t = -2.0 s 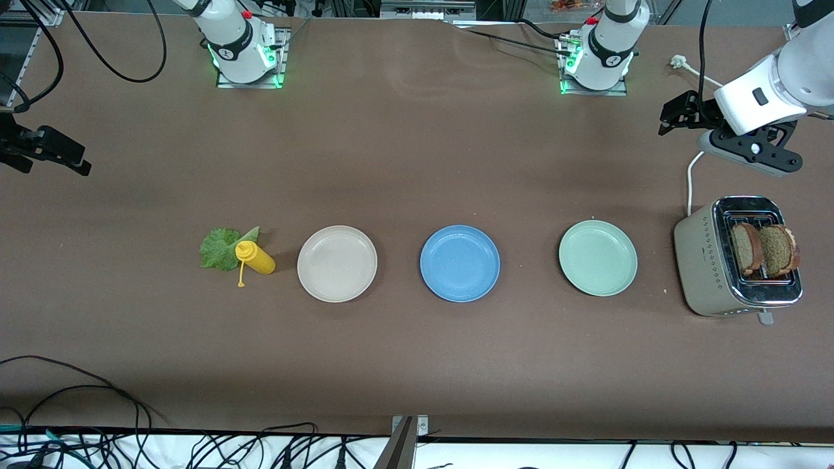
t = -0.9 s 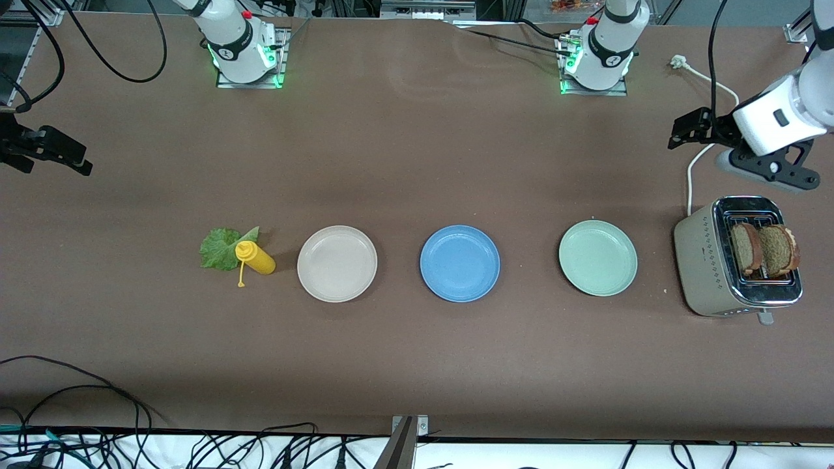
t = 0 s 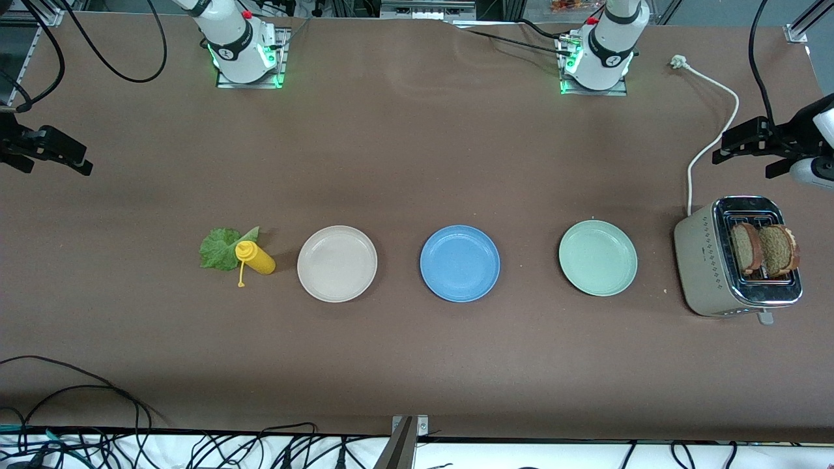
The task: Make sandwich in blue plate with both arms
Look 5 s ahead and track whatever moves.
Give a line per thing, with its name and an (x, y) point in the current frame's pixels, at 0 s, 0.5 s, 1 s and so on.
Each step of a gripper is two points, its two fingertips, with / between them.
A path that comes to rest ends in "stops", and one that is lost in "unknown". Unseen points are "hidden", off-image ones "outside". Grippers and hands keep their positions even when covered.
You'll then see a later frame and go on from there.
robot's left gripper: (715, 159)/(764, 173) (710, 171)/(757, 187) (694, 175)/(741, 191) (683, 181)/(734, 197) (686, 190)/(737, 204) stops

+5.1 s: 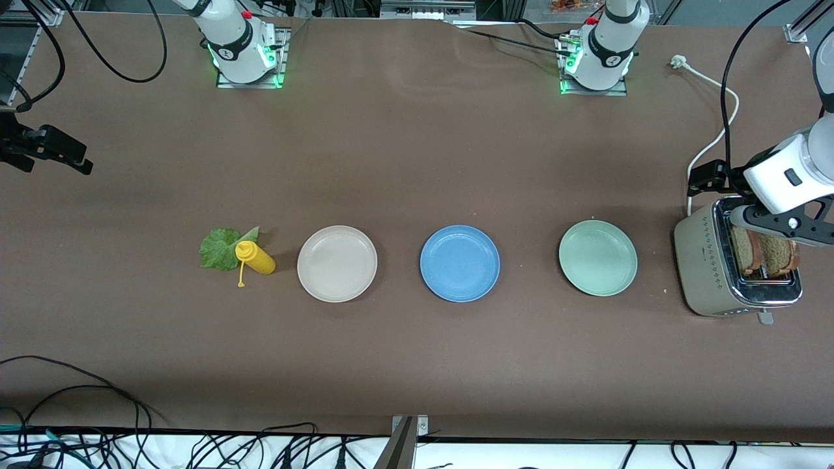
robot's left gripper: (692, 191)/(743, 204) (702, 186)/(758, 200) (701, 181)/(756, 193) (701, 181)/(756, 193) (701, 181)/(756, 193) (701, 181)/(756, 193) (702, 181)/(756, 193) (704, 180)/(758, 192) (704, 180)/(759, 191) stops

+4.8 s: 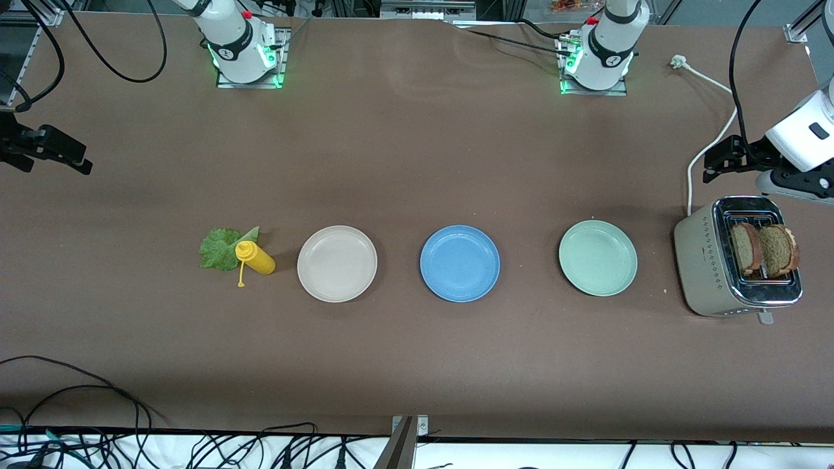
slice of brown bread: (747, 249) (747, 249) (747, 249) (747, 249) (747, 249) (747, 249) (747, 249) (747, 244) (740, 234) (629, 231) (512, 228)
robot's left gripper: (706, 178)/(760, 189) (708, 176)/(761, 187) (701, 170)/(752, 181) (739, 185)/(786, 191) (761, 221)/(811, 227) (734, 242)/(778, 248) (737, 239)/(752, 241) (747, 234)/(753, 234) (758, 215)/(763, 216) (653, 215)/(657, 217) (524, 205)/(528, 207)

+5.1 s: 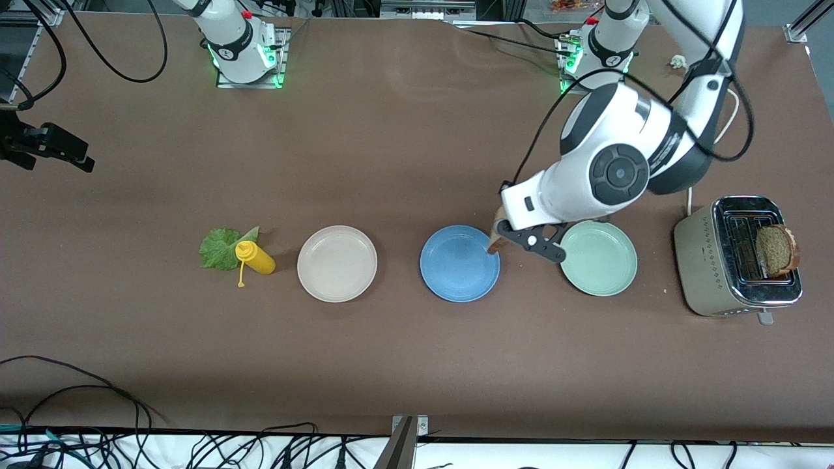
slice of brown bread: (500, 228) (473, 238) (454, 248) (455, 257) (457, 262) stops
robot's left gripper: (515, 207)/(519, 209) (468, 222)/(471, 224) (466, 242)/(469, 242) (473, 252)/(475, 253) (476, 256)/(477, 257) (476, 255)/(485, 259) (499, 254)/(515, 267) (557, 245)/(581, 264) (603, 226)/(643, 241) (642, 188)/(693, 200) (667, 193)/(720, 199)
robot's right gripper: (35, 165)/(89, 167) (33, 164)/(88, 167) (33, 163)/(87, 166) (33, 163)/(87, 166) (33, 163)/(87, 166) (33, 163)/(87, 166) (33, 163)/(87, 166) (34, 162)/(89, 165) (36, 155)/(90, 158) (47, 160)/(100, 160) (75, 206)/(124, 204)

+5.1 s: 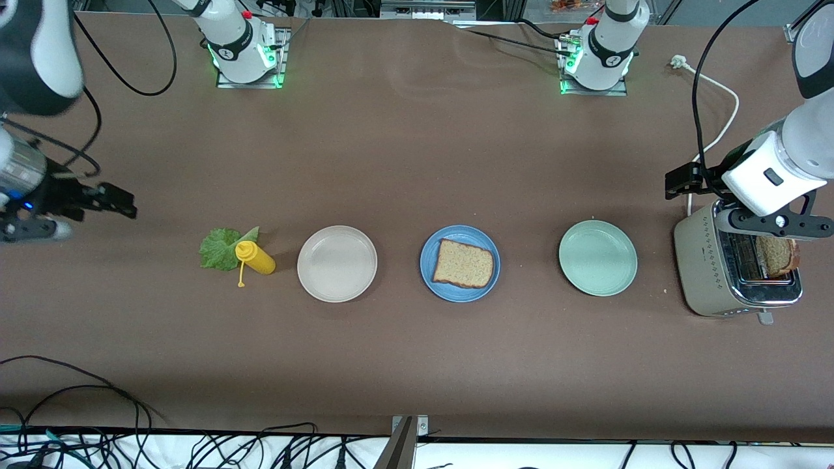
green lettuce leaf: (225, 249) (225, 249) (225, 249) (226, 249) (229, 251) (231, 251) (232, 249) (229, 239) (223, 218) (214, 195) (253, 193)
robot's right gripper: (81, 213)/(130, 211) (141, 251)/(182, 248) (174, 257)/(211, 252) (190, 251)/(225, 246) (197, 256)/(231, 251) (205, 258)/(230, 253) (217, 255)/(220, 254) (211, 245)/(213, 244) (206, 223)/(207, 222) (196, 201)/(198, 200) (231, 196)/(233, 196)

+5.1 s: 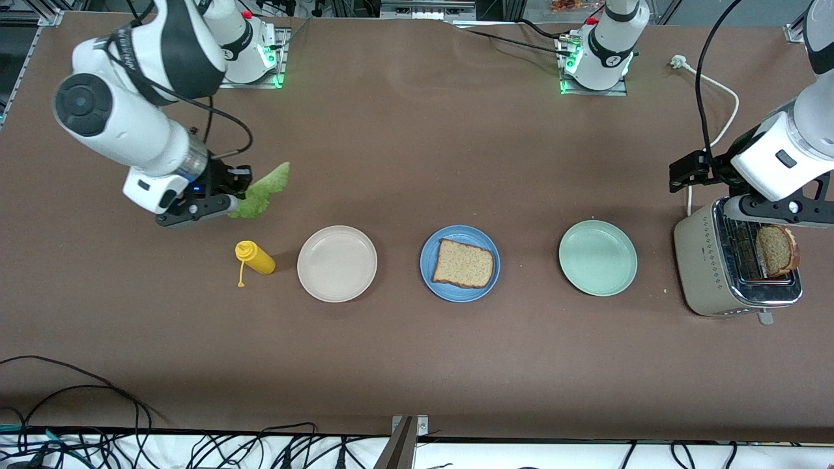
green lettuce leaf: (257, 193) (313, 203) (362, 218) (406, 236) (451, 253) (462, 256) (464, 247) stops
robot's right gripper: (237, 196)/(239, 196) (293, 206)/(295, 206) (361, 210)/(363, 210) (401, 226)/(402, 227) (437, 247)/(438, 248) (444, 254)/(445, 255) (450, 241)/(451, 242) (447, 241)/(448, 242) (439, 237)/(455, 248) (434, 237)/(456, 250) (444, 247)/(446, 249)

